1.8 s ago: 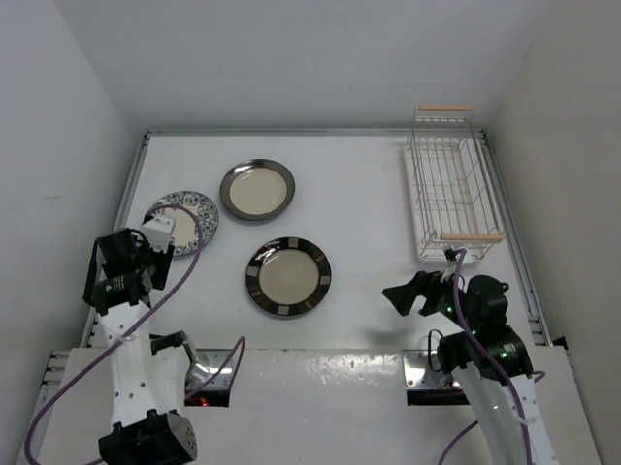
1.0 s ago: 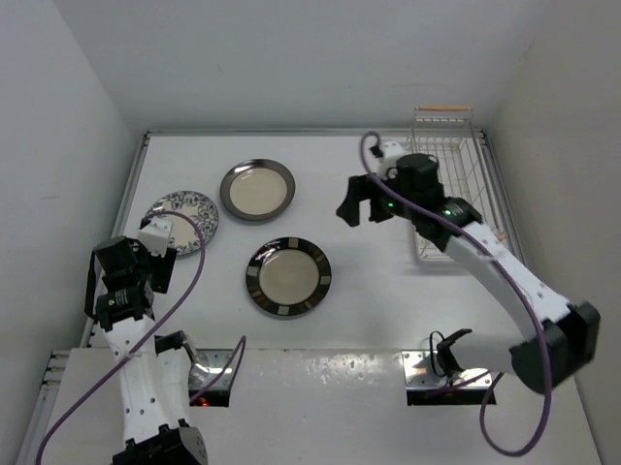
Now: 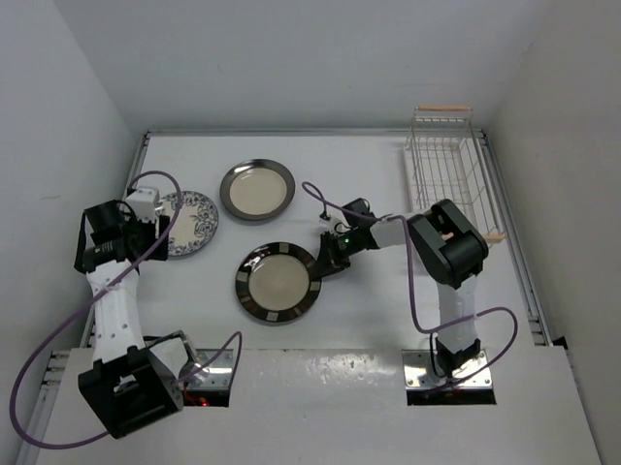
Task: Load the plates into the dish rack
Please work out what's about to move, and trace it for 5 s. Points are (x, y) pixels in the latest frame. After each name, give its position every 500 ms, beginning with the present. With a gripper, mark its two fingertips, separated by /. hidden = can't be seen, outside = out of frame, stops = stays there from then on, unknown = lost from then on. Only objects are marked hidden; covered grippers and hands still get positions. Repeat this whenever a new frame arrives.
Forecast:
cream plate with dark striped rim: (278, 282) (295, 229) (408, 157) (471, 172) (480, 192) (482, 185) (481, 188) (480, 196) stops
robot's left gripper: (138, 242)/(166, 246) (126, 199)/(155, 204) (146, 172)/(173, 179) (155, 176)/(180, 183) (159, 177)/(184, 184) (160, 177)/(185, 184) (161, 177)/(186, 184) (162, 179)/(187, 186) (153, 194)/(181, 198) (137, 228)/(162, 224) (157, 228)/(159, 227)
robot's right gripper: (313, 278)/(314, 278) (324, 215)/(325, 215) (434, 130)/(435, 130) (507, 140)/(508, 140) (493, 170)/(494, 169) (498, 167)/(499, 167) (500, 164)/(501, 164) (495, 180)/(497, 180) (482, 180)/(511, 178) (466, 163)/(507, 156) (426, 158)/(467, 145)

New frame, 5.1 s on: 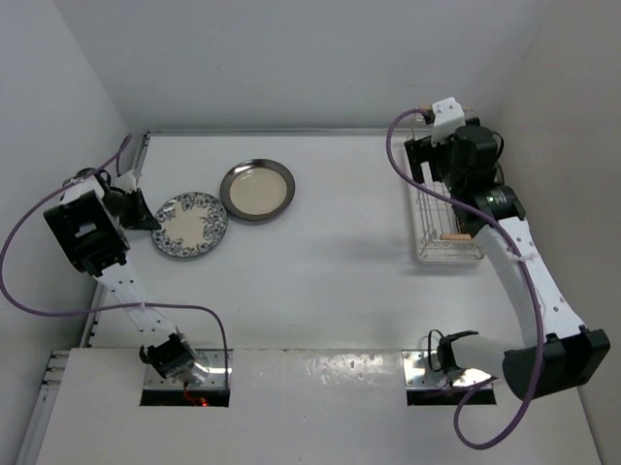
blue floral plate: (189, 225) (203, 250) (233, 240) (252, 225) (349, 151) (454, 130) (457, 174) (454, 193) (454, 199) stops
robot's left gripper: (161, 228)/(161, 228) (175, 237)/(175, 237) (209, 215)/(209, 215) (226, 196)/(226, 196) (173, 143)/(203, 155) (168, 161)/(198, 170) (169, 165)/(200, 173) (169, 168)/(199, 175) (168, 169)/(198, 176) (170, 170)/(200, 177) (197, 192)/(220, 194)
robot's right gripper: (419, 159)/(460, 145) (356, 189)/(387, 172) (273, 223)/(295, 209) (265, 226)/(266, 225) (359, 153)/(361, 152) (487, 132)/(490, 132) (477, 186)/(480, 186) (474, 194)/(477, 194) (472, 195)/(481, 194) (464, 191)/(491, 191) (467, 155)/(507, 156)

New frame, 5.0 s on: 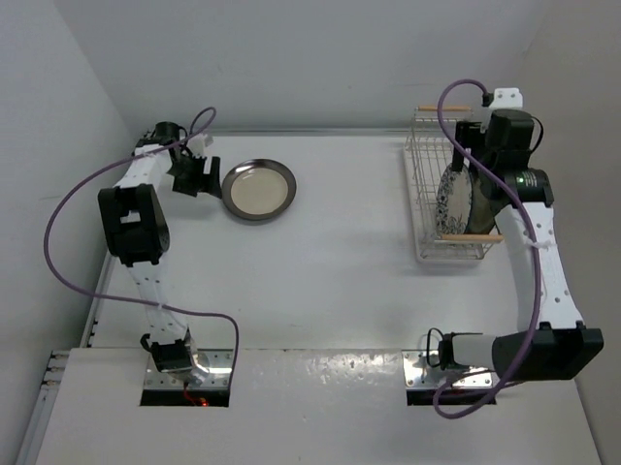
cream plate with metallic gray rim: (258, 189) (263, 193) (281, 210) (279, 214) (284, 222) (341, 184) (435, 132) (444, 179) (440, 196) stops
robot's left gripper: (199, 194)/(222, 196) (236, 199)/(243, 198) (253, 200)/(253, 200) (260, 195)/(260, 195) (264, 193)/(264, 194) (223, 160)/(247, 173) (210, 162)/(237, 174) (211, 166)/(238, 178) (210, 167)/(238, 179) (210, 168)/(238, 179) (203, 176)/(231, 188)
robot's right gripper: (465, 154)/(505, 154) (443, 163)/(483, 161) (364, 194)/(394, 183) (308, 217)/(330, 210) (303, 212)/(304, 212) (361, 174)/(363, 174) (468, 127)/(470, 127) (463, 178)/(466, 178) (456, 188)/(458, 188) (447, 181)/(464, 180) (420, 160)/(464, 151)

